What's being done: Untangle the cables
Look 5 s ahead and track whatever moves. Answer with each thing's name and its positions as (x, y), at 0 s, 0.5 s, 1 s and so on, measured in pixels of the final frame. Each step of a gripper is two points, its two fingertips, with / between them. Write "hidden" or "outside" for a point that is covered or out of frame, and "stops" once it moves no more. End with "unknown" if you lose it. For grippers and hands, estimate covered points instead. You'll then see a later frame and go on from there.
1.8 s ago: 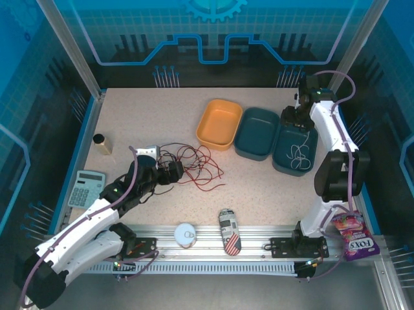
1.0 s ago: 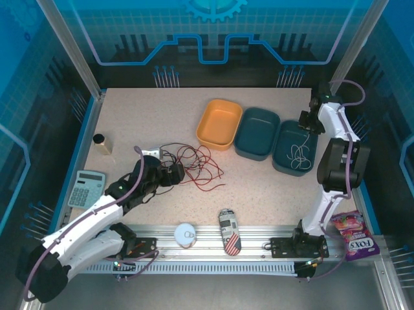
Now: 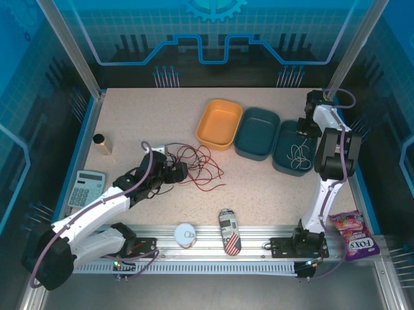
white cable: (184, 163) (184, 163) (184, 163) (184, 163) (184, 163) (184, 163) (184, 163) (184, 163) (184, 163) (180, 159) (180, 144)
robot's left gripper: (161, 169)/(183, 167) (161, 169)/(183, 167) (161, 168)/(183, 166) (160, 168)/(182, 166) (156, 167)/(178, 163) (148, 168)/(167, 157) (139, 169)/(151, 152) (137, 176)/(148, 157) (137, 177)/(148, 158) (138, 175)/(149, 157) (148, 171)/(159, 156)
robot's right gripper: (304, 136)/(308, 137) (311, 119)/(312, 120) (302, 135)/(303, 136) (292, 142)/(299, 145) (286, 126)/(300, 129) (221, 149)/(232, 147) (170, 172)/(178, 166) (170, 181)/(177, 174) (173, 176)/(174, 176) (172, 163)/(172, 162) (177, 145)/(178, 145)

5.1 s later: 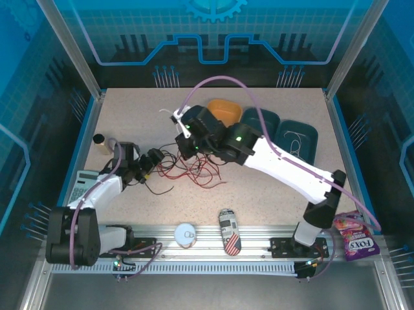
white cable: (180, 140) (191, 124) (201, 108) (204, 105) (201, 109) (200, 109) (216, 103) (271, 83) (312, 73) (308, 95) (304, 117)
red cable: (184, 165) (188, 162) (192, 159) (192, 159) (191, 161) (191, 160) (189, 160) (183, 158) stops
robot's left gripper: (151, 171)/(163, 157) (169, 166)/(175, 161) (173, 167)/(175, 165) (170, 166)/(178, 159) (171, 153)/(179, 152) (196, 164)/(204, 168) (198, 160)/(198, 160) (174, 163)/(174, 163) (173, 166)/(173, 166) stops
robot's right gripper: (180, 140)/(181, 140) (190, 117)/(191, 116) (202, 76)/(203, 76) (210, 79)/(211, 79) (200, 85)/(201, 85) (200, 85)/(200, 85) (214, 76)/(215, 75) (293, 58)/(294, 57) (301, 48)/(302, 48) (303, 47)/(303, 47) (320, 60)/(321, 60)

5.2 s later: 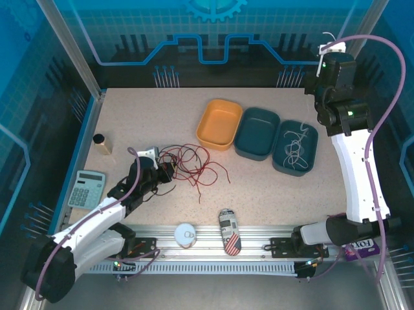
white cable: (302, 125) (294, 132) (292, 141) (290, 149) (290, 149) (289, 147) (290, 146) (291, 144) (292, 143) stops
red cable: (180, 158) (180, 158) (180, 158) (180, 158) (180, 158) (180, 158) (180, 158) (181, 157) (185, 154) (189, 152) (194, 150)
robot's left gripper: (171, 166)/(172, 165) (171, 166)/(171, 166) (170, 167)/(171, 167) (171, 166)/(171, 166) (171, 166)/(172, 166) (172, 165)/(173, 165) (174, 162)/(174, 162) (175, 161)/(175, 161) (179, 157)/(179, 157) (191, 149)/(191, 149) (198, 151)/(198, 152)
robot's right gripper: (324, 71)/(325, 71) (320, 83)/(321, 83) (310, 116)/(310, 116) (298, 135)/(299, 135) (297, 145)/(297, 145) (294, 147)/(300, 148) (296, 134)/(311, 138) (278, 132)/(302, 137) (234, 141)/(255, 141) (200, 143)/(217, 130) (200, 145)/(205, 137)

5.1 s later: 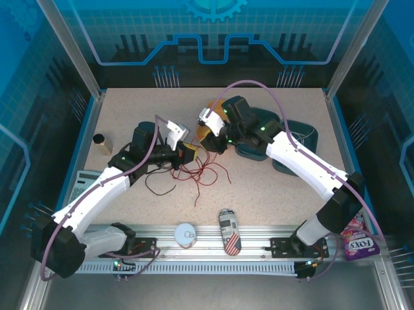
red cable: (195, 150) (202, 142) (221, 132) (243, 118) (263, 118) (260, 124) (258, 129) (256, 133) stops
robot's left gripper: (198, 151)/(198, 152) (185, 142)/(200, 152) (164, 138)/(183, 147) (162, 148)/(181, 151) (163, 152)/(182, 153) (166, 157)/(184, 157) (167, 157)/(185, 157) (167, 157)/(185, 157) (167, 159)/(185, 159) (163, 162)/(181, 159) (153, 172)/(170, 161)
robot's right gripper: (201, 143)/(204, 140) (210, 135)/(210, 135) (233, 122)/(234, 122) (255, 106)/(256, 106) (272, 107)/(273, 107) (275, 117)/(275, 117) (274, 119)/(274, 119) (268, 124)/(269, 124) (262, 129)/(270, 128) (245, 124)/(257, 124) (201, 151)/(213, 147)

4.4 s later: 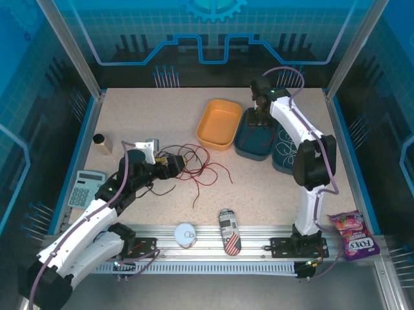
red cable: (202, 169) (202, 169) (202, 169) (202, 169) (201, 168) (188, 159) (193, 143) (202, 126) (212, 109) (227, 109) (243, 113)
robot's left gripper: (165, 160)/(183, 159) (155, 170)/(173, 160) (149, 179)/(164, 165) (149, 181)/(164, 166) (149, 182)/(164, 167) (151, 181)/(166, 166) (156, 180)/(170, 167) stops
robot's right gripper: (251, 125)/(263, 124) (207, 146)/(220, 142) (188, 163)/(198, 161) (182, 164)/(186, 164) (182, 163)/(182, 163) (176, 145)/(177, 145) (178, 135)/(178, 135) (180, 113)/(180, 113) (211, 89)/(212, 89) (249, 83)/(250, 83) (266, 82)/(267, 82)

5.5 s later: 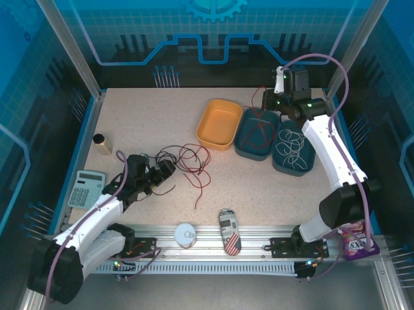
red cable: (259, 118) (261, 123) (260, 128) (259, 131) (258, 131) (257, 132) (258, 132) stops
robot's right gripper: (266, 97)/(266, 97) (267, 110)/(268, 110) (268, 124)/(268, 124) (268, 133)/(268, 133) (256, 138)/(257, 138) (254, 134)/(256, 134) (262, 133)/(269, 134) (254, 130)/(263, 131) (214, 155)/(224, 152) (207, 160)/(217, 157) (205, 156)/(211, 155)

